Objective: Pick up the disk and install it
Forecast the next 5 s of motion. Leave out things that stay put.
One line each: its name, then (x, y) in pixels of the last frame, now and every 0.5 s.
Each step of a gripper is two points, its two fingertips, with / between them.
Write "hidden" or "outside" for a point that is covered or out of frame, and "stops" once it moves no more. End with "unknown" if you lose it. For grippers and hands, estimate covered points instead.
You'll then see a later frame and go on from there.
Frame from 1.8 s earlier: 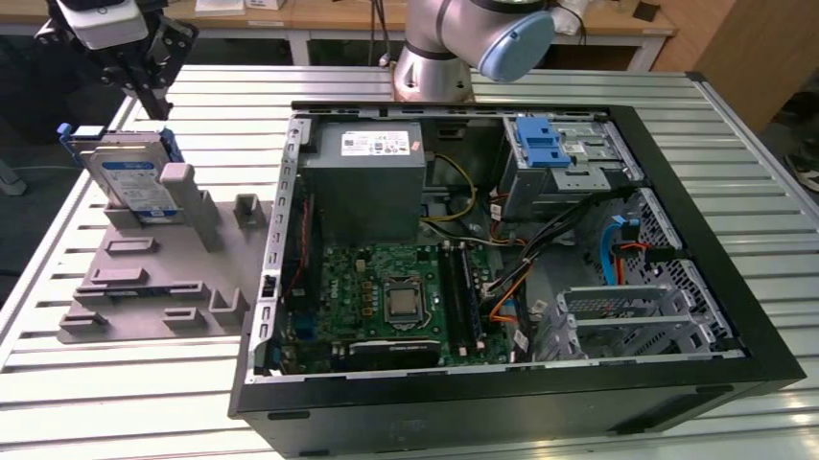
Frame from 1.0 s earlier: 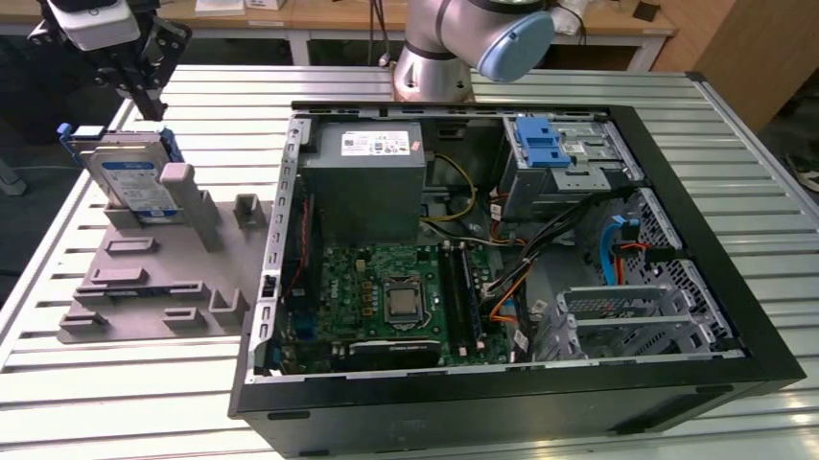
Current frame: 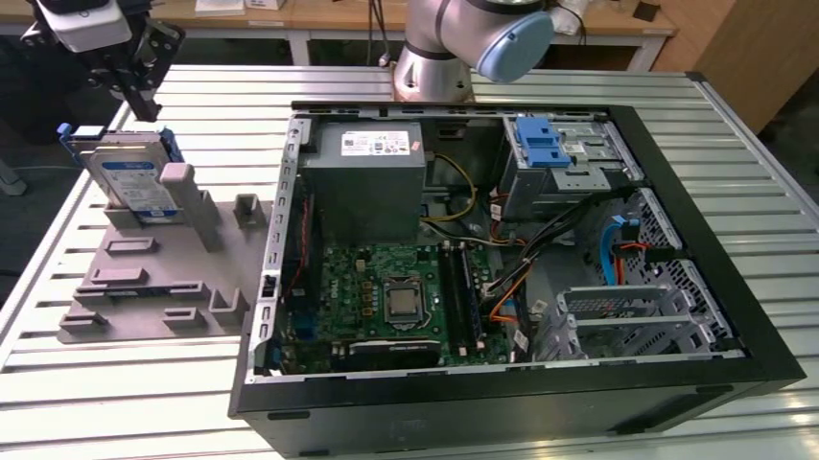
gripper: (154, 116)/(153, 116) (151, 117)/(150, 117) (147, 117)/(147, 117) (140, 118)/(140, 118) (132, 119)/(131, 119) (120, 119)/(119, 119) (105, 118)/(105, 118) (92, 118)/(91, 118) (84, 117)/(84, 117) stops

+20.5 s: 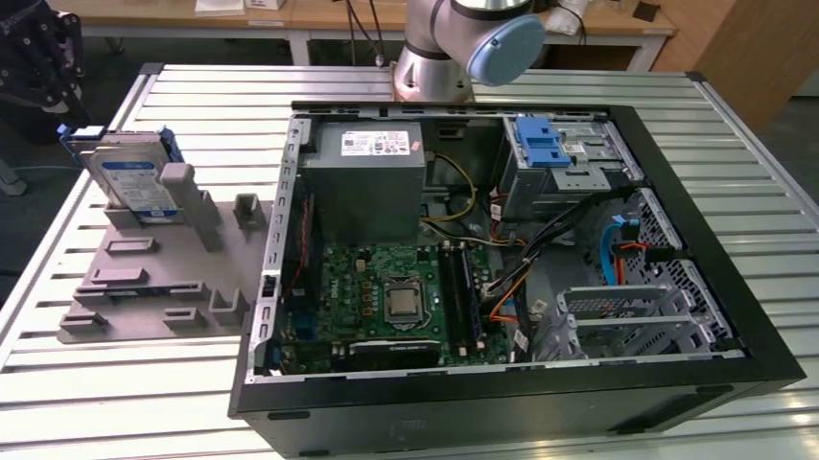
gripper: (81, 124)/(81, 124) (83, 122)/(80, 126) (88, 116)/(74, 133) (91, 111)/(70, 137) stops

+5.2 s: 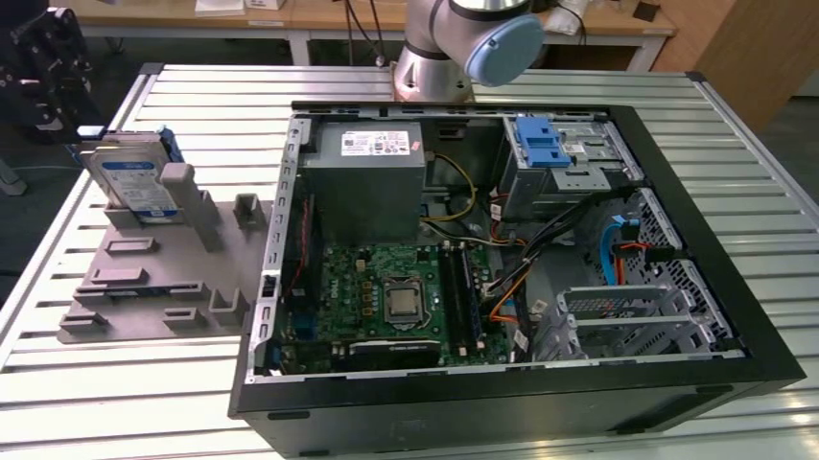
gripper: (92, 116)/(74, 141) (93, 113)/(73, 142) (94, 111)/(71, 143) (94, 111)/(72, 144) (95, 112)/(73, 144) (95, 113)/(73, 145) (98, 118)/(77, 150) (102, 123)/(81, 155) stops

